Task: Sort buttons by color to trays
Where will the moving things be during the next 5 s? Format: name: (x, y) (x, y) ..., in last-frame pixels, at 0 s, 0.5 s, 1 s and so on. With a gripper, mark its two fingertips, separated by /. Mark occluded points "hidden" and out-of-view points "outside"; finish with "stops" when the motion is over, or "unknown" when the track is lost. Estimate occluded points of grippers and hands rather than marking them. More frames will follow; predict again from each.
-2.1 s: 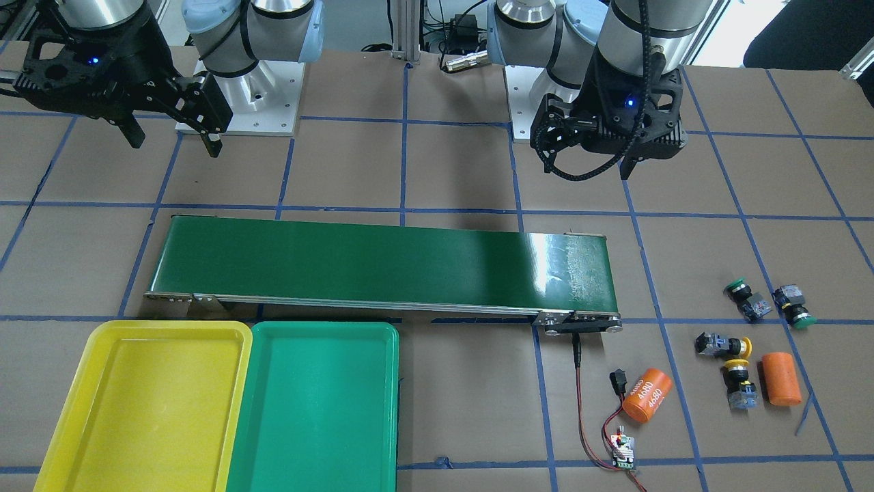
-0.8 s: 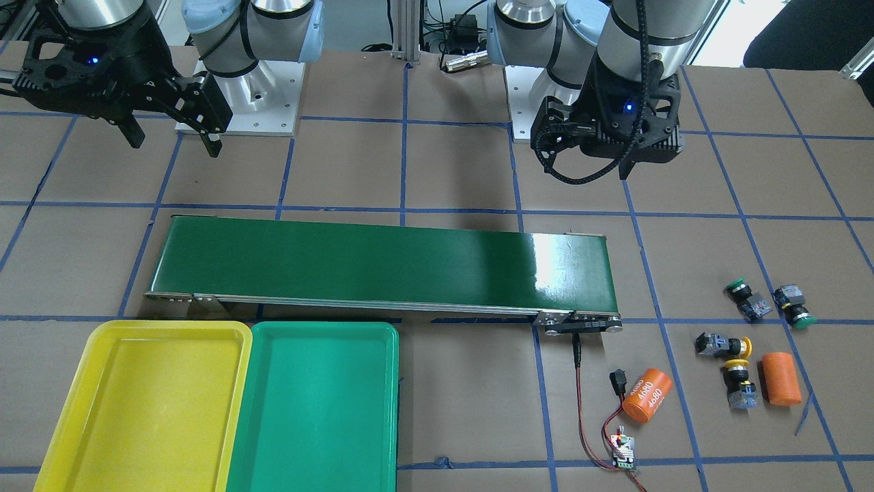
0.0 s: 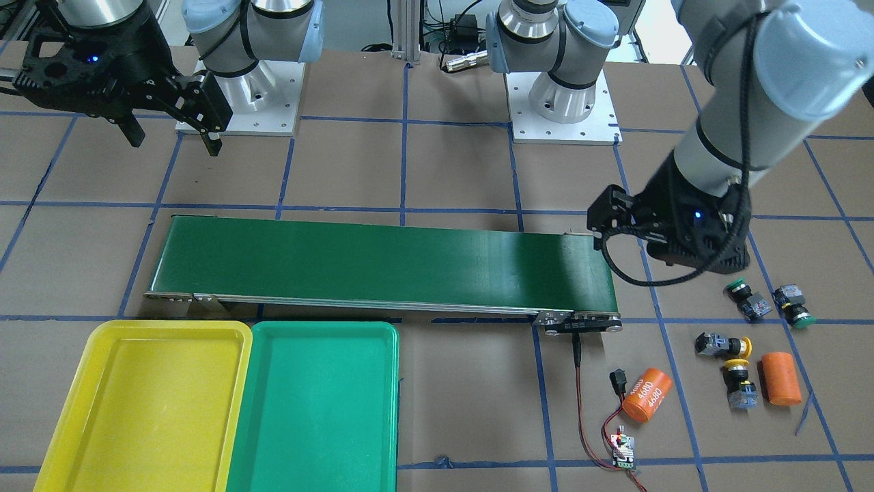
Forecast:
orange cylinder marked 4680: (647, 394) (647, 394) (647, 394) (647, 394) (647, 394) (646, 384) (629, 355) (599, 313) (573, 277) (557, 259) (550, 257)
robot's left gripper: (662, 257)/(596, 243) (693, 368)/(636, 338) (693, 402)/(645, 363) (684, 410)/(640, 372) (668, 410)/(629, 375) (659, 399)/(636, 379) (648, 359)/(629, 334) (579, 296)/(570, 270) (569, 275)/(564, 250) (566, 273)/(560, 249) (566, 279)/(554, 236)
robot's right gripper: (214, 151)/(144, 143) (215, 151)/(144, 143) (214, 152)/(144, 144) (214, 151)/(143, 143) (214, 151)/(143, 143) (215, 148)/(143, 140) (222, 136)/(149, 131) (229, 134)/(156, 130) stops

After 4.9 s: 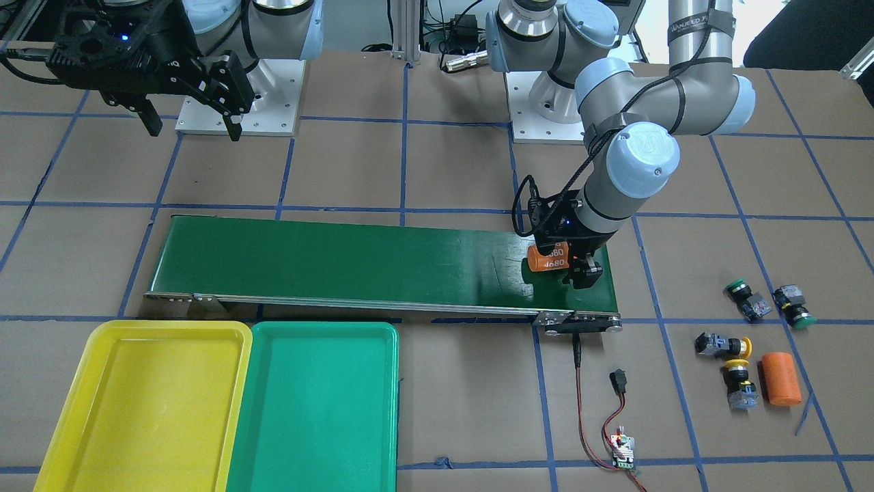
orange cylinder marked 4680: (552, 257) (543, 257) (534, 257) (524, 256) (513, 256) (504, 256) (494, 256) (485, 255) (475, 255) (465, 254) (458, 254)
robot's left gripper: (565, 279)/(554, 237) (572, 264)/(557, 219) (597, 233)/(577, 186) (654, 260)/(631, 211) (724, 334)/(696, 283) (770, 369)/(732, 323) (732, 363)/(708, 316) (724, 367)/(708, 318) (720, 374)/(706, 325) (711, 371)/(701, 335) (707, 362)/(702, 344)

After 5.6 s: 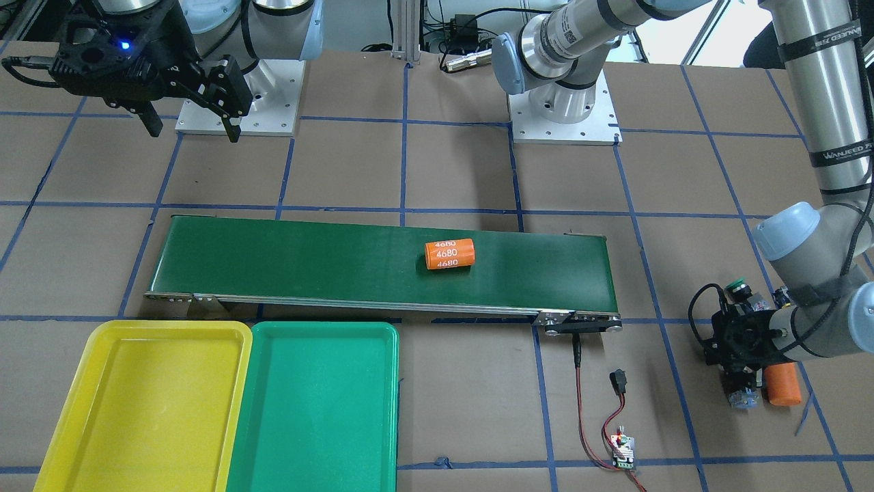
orange cylinder marked 4680: (449, 254) (436, 253) (424, 252) (414, 252) (403, 252) (392, 251) (381, 251) (370, 250) (360, 250) (349, 250) (339, 249)
yellow push button: hidden hidden hidden hidden (567, 265) (559, 263) (545, 262) (530, 262) (518, 262) (509, 261) (500, 260)
robot's left gripper: (709, 359)/(704, 341) (681, 332)/(676, 314) (616, 295)/(611, 277) (564, 278)/(559, 260) (543, 275)/(538, 258) (533, 271)/(529, 254) (530, 278)/(525, 260) (545, 289)/(530, 242) (654, 320)/(618, 275) (753, 368)/(698, 338) (781, 402)/(724, 387)

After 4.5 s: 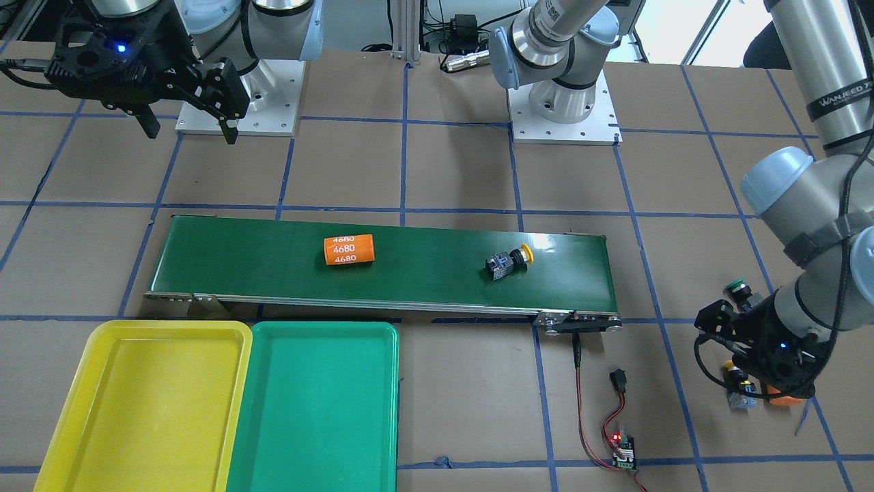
orange cylinder marked 4680: (348, 250) (339, 249) (329, 249) (318, 248) (306, 247) (295, 247) (285, 246) (275, 246) (266, 245) (257, 245) (247, 245)
yellow push button: (508, 261) (499, 260) (491, 260) (479, 260) (467, 260) (457, 259) (447, 259) (437, 258) (428, 258) (419, 257) (409, 256)
yellow push button: (740, 384) (740, 384) (740, 384) (737, 377) (734, 371) (671, 327) (601, 279) (556, 253) (548, 258) (539, 262) (529, 265)
robot's left gripper: (755, 370)/(700, 340) (781, 403)/(724, 388) (765, 405)/(712, 392) (759, 401)/(718, 392) (740, 392)/(721, 387) (639, 320)/(623, 308) (561, 258)/(554, 242) (545, 271)/(542, 254) (555, 277)/(547, 243) (682, 289)/(648, 246) (730, 291)/(707, 246)
robot's right gripper: (231, 139)/(160, 134) (230, 139)/(158, 134) (229, 139)/(158, 134) (228, 139)/(157, 134) (228, 139)/(157, 134) (228, 140)/(157, 134) (229, 140)/(157, 134) (228, 140)/(157, 135) (236, 151)/(166, 146) (253, 201)/(189, 194) (264, 229)/(206, 222)

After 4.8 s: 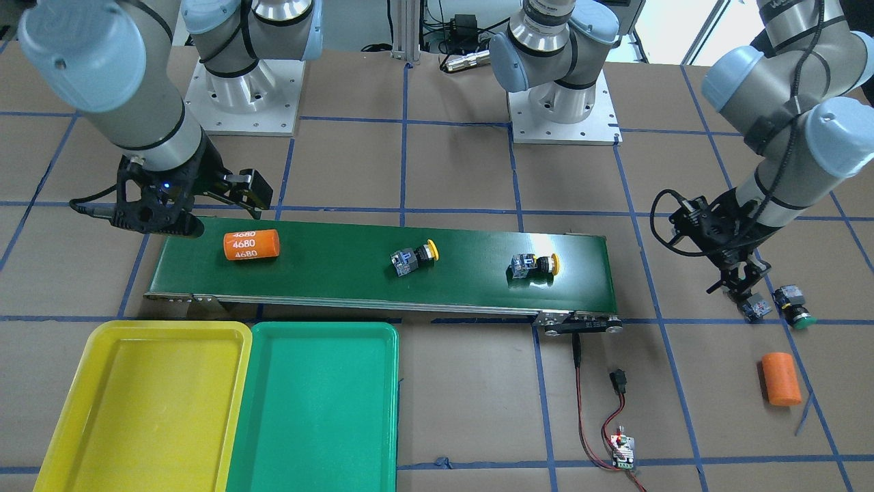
orange cylinder marked 4680: (251, 245) (240, 245) (229, 244) (219, 243) (210, 242) (200, 242) (190, 241) (180, 240) (170, 239) (160, 238) (137, 264)
yellow push button: (414, 257) (403, 256) (392, 256) (382, 256) (374, 256) (365, 255) (355, 255) (346, 254) (336, 253) (327, 253) (317, 252)
yellow push button: (534, 265) (523, 265) (513, 264) (503, 264) (495, 264) (487, 264) (477, 263) (467, 262) (458, 262) (448, 261) (439, 260)
robot's left gripper: (720, 290)/(688, 247) (751, 291)/(735, 246) (773, 306)/(765, 262) (762, 311)/(757, 268) (751, 316)/(748, 274) (747, 320)/(744, 278) (744, 322)/(740, 280) (751, 320)/(746, 278) (750, 320)/(747, 278) (746, 322)/(743, 280) (742, 322)/(740, 284)
robot's right gripper: (260, 222)/(200, 214) (271, 236)/(216, 230) (278, 232)/(224, 233) (277, 220)/(225, 241) (269, 222)/(229, 258) (261, 227)/(239, 268) (257, 227)/(249, 268) (258, 226)/(254, 267) stops

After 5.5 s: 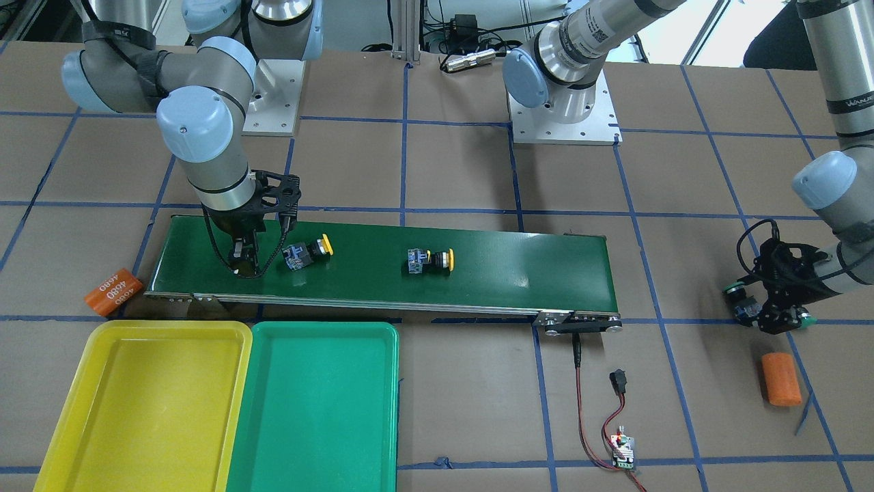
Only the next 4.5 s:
yellow push button: (307, 251) (296, 251) (286, 252) (277, 252) (261, 258) (210, 286) (159, 315) (131, 337) (128, 348) (135, 354)
yellow push button: (430, 260) (419, 260) (408, 259) (398, 259) (388, 258) (378, 258) (368, 257) (357, 257) (347, 256) (338, 256)
green push button: (742, 302) (739, 293) (690, 284) (636, 274) (588, 267) (567, 268) (546, 270) (533, 270) (525, 269) (517, 269)
robot's left gripper: (741, 322)/(738, 285) (740, 313)/(732, 275) (735, 307)/(712, 267) (677, 295)/(643, 263) (606, 278)/(564, 262) (579, 279)/(536, 267) (564, 272)/(523, 261) (581, 279)/(532, 267) (695, 309)/(644, 293) (808, 375)/(750, 352)
robot's right gripper: (261, 231)/(257, 272) (262, 232)/(257, 272) (262, 233)/(258, 272) (262, 234)/(259, 271) (261, 246)/(259, 263) (243, 261)/(241, 277) (150, 309)/(144, 328) (119, 334)/(113, 353) (120, 334)/(114, 353) (123, 327)/(112, 362)

